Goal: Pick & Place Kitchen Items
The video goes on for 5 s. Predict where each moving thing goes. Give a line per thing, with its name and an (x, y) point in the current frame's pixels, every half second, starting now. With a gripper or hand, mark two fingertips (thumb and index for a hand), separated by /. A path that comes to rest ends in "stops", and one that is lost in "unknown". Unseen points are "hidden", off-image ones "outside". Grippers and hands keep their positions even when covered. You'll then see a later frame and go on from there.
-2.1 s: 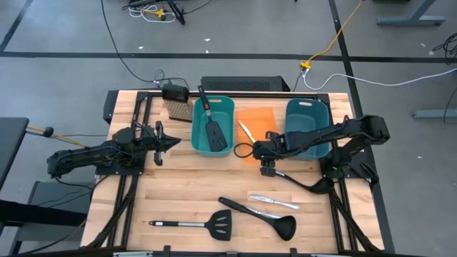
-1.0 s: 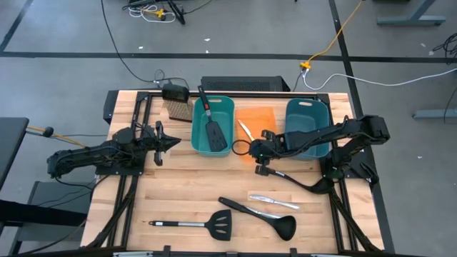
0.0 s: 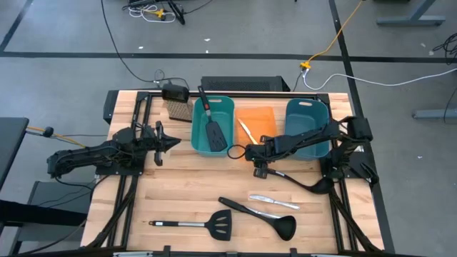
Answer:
robot's right gripper: (255, 162)/(256, 157) (248, 163)/(249, 161) (248, 166)/(249, 164) (253, 165)/(253, 164) (251, 161)/(251, 160) (251, 163)/(251, 157) (257, 158)/(257, 149) (285, 154)/(289, 145) (294, 157)/(298, 148) (298, 164)/(299, 160) (296, 166)/(297, 164)

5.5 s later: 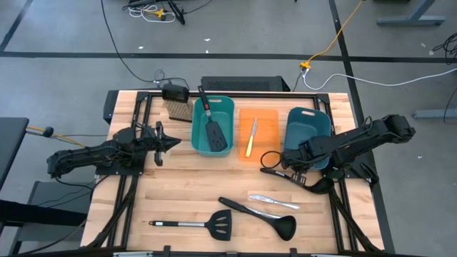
black serving spoon: (264, 218) (264, 218) (264, 218) (264, 218) (264, 218) (264, 218) (264, 218) (264, 218) (265, 216) (269, 202) (276, 174)
robot's right gripper: (296, 168)/(296, 167) (294, 171)/(295, 165) (288, 145)/(290, 137) (280, 163)/(280, 162) (256, 193)/(256, 190) (248, 214)/(251, 203) (250, 219)/(252, 208) (249, 217)/(251, 208) (250, 213)/(251, 210) (252, 207)/(253, 203) (273, 152)/(276, 148)

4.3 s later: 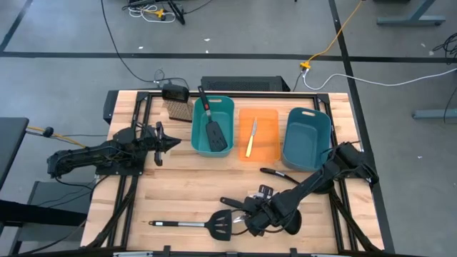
black serving spoon: (266, 215) (272, 183) (282, 160) (292, 136) (299, 122) (300, 125) (301, 128) (301, 130) stops
robot's right gripper: (252, 212)/(253, 208) (262, 179)/(263, 175) (291, 126)/(293, 123) (294, 120)/(298, 118) (295, 118)/(299, 117) (296, 119)/(299, 118) (295, 118)/(299, 117) (294, 120)/(298, 118) (291, 118)/(298, 115) (276, 110)/(280, 104) (302, 127)/(302, 127)

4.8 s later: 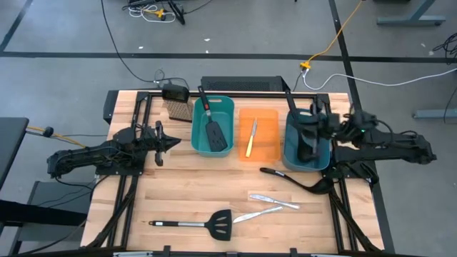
robot's right gripper: (293, 123)/(293, 122) (302, 140)/(302, 140) (294, 153)/(294, 153) (292, 152)/(292, 152) (287, 149)/(287, 148) (270, 163)/(270, 163) (268, 178)/(268, 177) (272, 181)/(273, 173) (272, 177)/(273, 169) (270, 182)/(271, 175) (267, 190)/(267, 183)

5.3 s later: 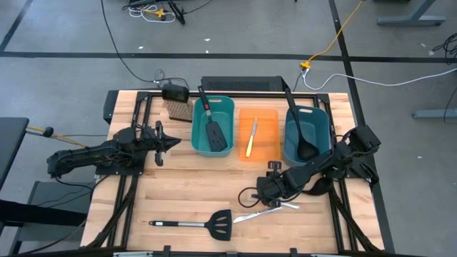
black slotted spatula with steel shaft: (196, 224) (196, 224) (196, 224) (196, 224) (196, 224) (196, 224) (196, 224) (196, 224) (197, 222) (199, 214) (205, 168)
robot's left gripper: (181, 140)/(181, 140) (181, 142)/(181, 143) (181, 146)/(180, 146) (179, 154)/(179, 154) (188, 181)/(187, 183) (184, 208)/(183, 218) (174, 219)/(172, 234) (175, 219)/(173, 232) (175, 218)/(175, 224) (176, 212)/(175, 216) (178, 179)/(179, 183)
robot's right gripper: (265, 186)/(265, 180) (257, 185)/(257, 178) (254, 191)/(254, 191) (273, 173)/(273, 173) (284, 168)/(284, 167) (285, 163)/(285, 163) stops

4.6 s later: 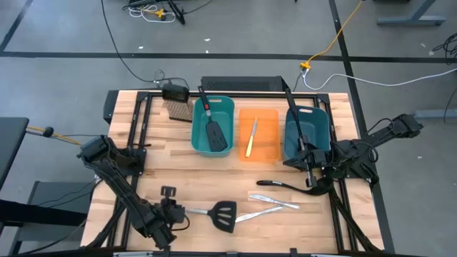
black slotted spatula with steel shaft: (200, 212) (207, 156) (213, 101) (208, 83) (203, 65) (202, 57) (211, 52) (223, 45) (218, 57) (210, 79) (212, 100)
human hand: outside outside outside outside outside outside outside (151, 253)/(155, 231) (156, 253)/(162, 233) (161, 256)/(167, 244) (167, 256)/(162, 249)
robot's left gripper: (177, 207)/(176, 211) (182, 174)/(182, 179) (184, 111)/(187, 115) (182, 77)/(184, 80) (168, 66)/(169, 69) (179, 60)/(181, 63) (176, 48)/(179, 52) (199, 37)/(198, 41) (203, 44)/(201, 47) (197, 60)/(194, 62) (201, 75)/(197, 76)
robot's right gripper: (284, 163)/(284, 163) (284, 164)/(284, 163) (284, 164)/(284, 164) (283, 164)/(283, 163) (283, 158)/(283, 158) (283, 159)/(283, 158) (282, 154)/(282, 154) (280, 153)/(280, 153) stops

